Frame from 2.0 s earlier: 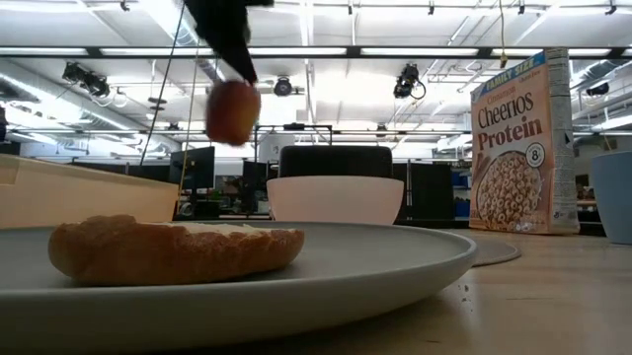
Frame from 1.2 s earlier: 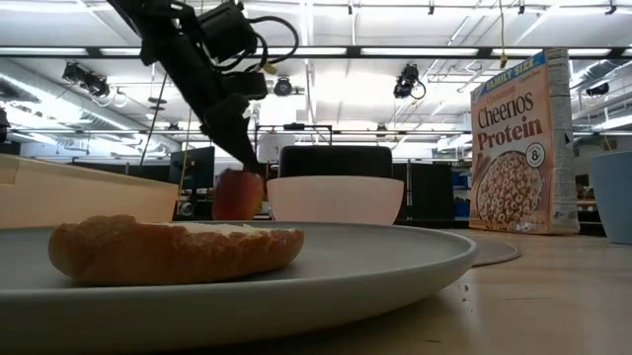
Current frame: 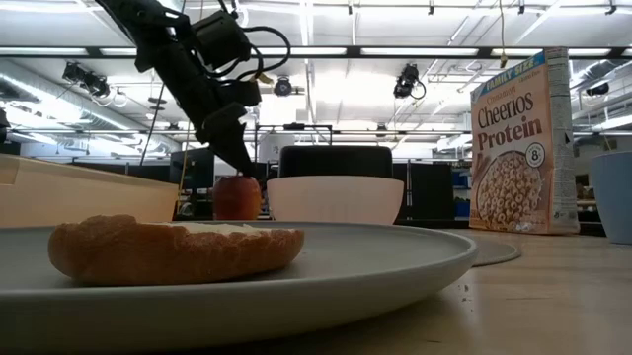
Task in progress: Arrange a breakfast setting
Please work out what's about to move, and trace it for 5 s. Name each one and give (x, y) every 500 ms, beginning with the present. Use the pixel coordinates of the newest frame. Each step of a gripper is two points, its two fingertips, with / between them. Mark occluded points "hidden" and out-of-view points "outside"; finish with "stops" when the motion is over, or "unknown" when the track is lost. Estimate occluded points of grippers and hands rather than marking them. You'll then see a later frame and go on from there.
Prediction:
Cheerios cereal box: (523, 146) (523, 146) (523, 146) (523, 146) (523, 146) (521, 145) (512, 144) (486, 102) (468, 69) (468, 54) (454, 48)
robot's left gripper: (249, 172)/(253, 172) (261, 133)/(265, 131) (252, 67)/(255, 59) (243, 26)/(241, 12) (258, 0)/outside outside outside (294, 13)/outside (297, 12)/outside (346, 10)/outside (365, 11)/outside
robot's right gripper: outside outside outside (459, 33)/(487, 31) (492, 76)/(528, 70) (491, 96)/(526, 97) (497, 103)/(503, 102) (488, 65)/(488, 65) outside outside outside

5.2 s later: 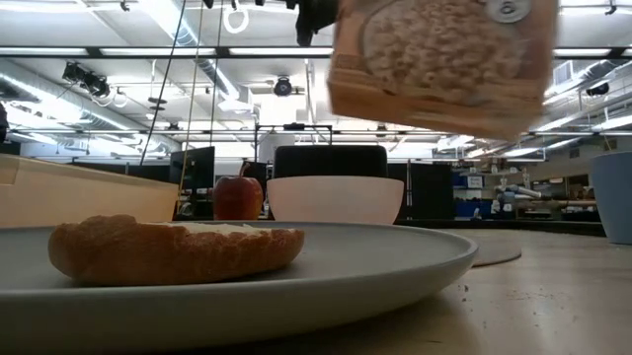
Cheerios cereal box: (442, 45) (411, 31) (385, 20) hidden hidden hidden hidden hidden hidden (452, 9) (449, 42)
robot's left gripper: (369, 5)/outside outside outside outside outside outside outside outside outside outside (228, 49)/(244, 27)
robot's right gripper: outside outside outside outside outside outside outside outside outside outside outside/(496, 14)

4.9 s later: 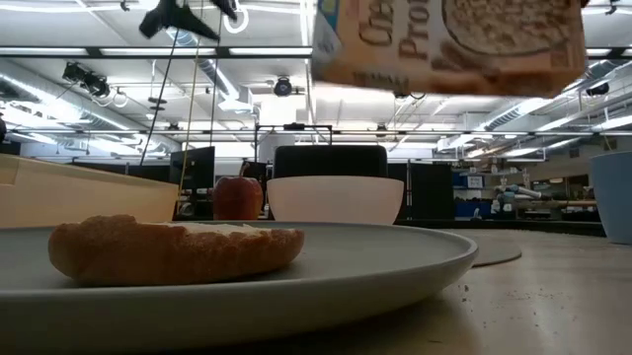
Cheerios cereal box: (449, 35) (446, 71) (422, 72) (398, 74) (382, 79) (382, 80) (391, 76) (401, 72) (405, 70) (409, 68) (412, 67)
robot's left gripper: (221, 41)/(237, 21) (235, 69)/(250, 46) (239, 63)/(253, 39) (244, 45)/(255, 19) (247, 38)/(257, 10) (247, 38)/(257, 10) (247, 37)/(258, 10) (248, 36)/(258, 8) (248, 36)/(258, 8) (248, 35)/(258, 6) (254, 12)/outside
robot's right gripper: outside/(493, 6) (497, 21)/(485, 37) (468, 14)/(456, 24) (451, 13)/(437, 19) (431, 16)/(414, 19) (427, 3)/(411, 7) outside/(437, 5) outside (448, 0)/(431, 4) outside outside

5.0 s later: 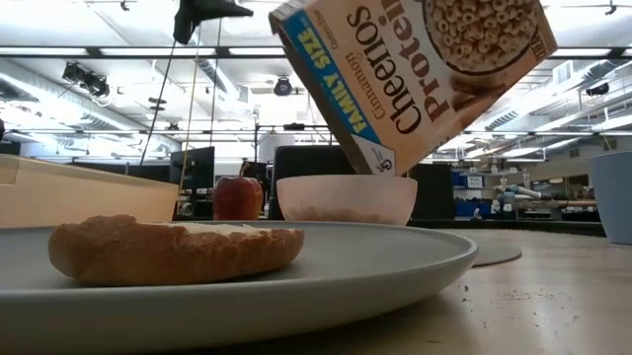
Cheerios cereal box: (412, 67) (417, 67) (416, 64) (421, 62) (448, 63) (465, 45) (490, 25) (533, 7) hidden hidden hidden
robot's left gripper: (254, 12)/outside (255, 5)/outside (256, 2)/outside outside outside outside outside outside outside outside outside
robot's right gripper: outside outside outside outside (491, 11)/(480, 28) outside/(504, 17) outside outside outside outside outside

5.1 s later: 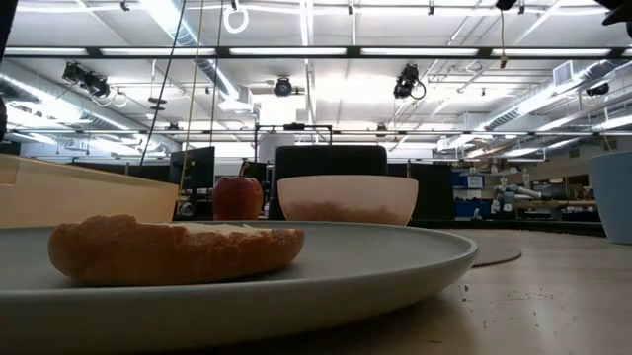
Cheerios cereal box: hidden hidden (369, 15) (196, 61) (149, 108) (131, 144) (136, 144) (142, 135) stops
robot's left gripper: outside outside outside (197, 3)/(198, 3) (149, 67)/(151, 67) (122, 110)/(128, 111) (122, 113)/(145, 118) (136, 89)/(161, 91) (141, 75)/(166, 77) (140, 85)/(169, 81) (139, 79)/(172, 70)
robot's right gripper: outside outside outside outside outside outside outside outside outside/(412, 23) (429, 27)/(444, 57) (431, 36)/(445, 64)

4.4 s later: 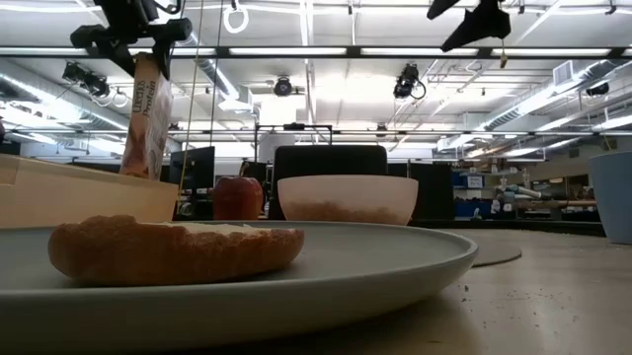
robot's left gripper: (141, 82)/(168, 80) (138, 85)/(171, 77) (144, 59)/(175, 47) (145, 55)/(175, 44) (144, 55)/(175, 44) (149, 65)/(180, 56) (159, 62)/(189, 52) (167, 55)/(195, 42) (156, 29)/(182, 12) (171, 18)/outside (175, 17)/outside
robot's right gripper: (428, 20)/(442, 50) (431, 36)/(446, 65) (433, 38)/(446, 65) (433, 38)/(446, 65) (433, 38)/(446, 65) (433, 38)/(446, 65) (433, 38)/(446, 65) (454, 52)/(467, 76) (513, 95)/(538, 104) (591, 158)/(623, 156) (599, 175)/(620, 174)

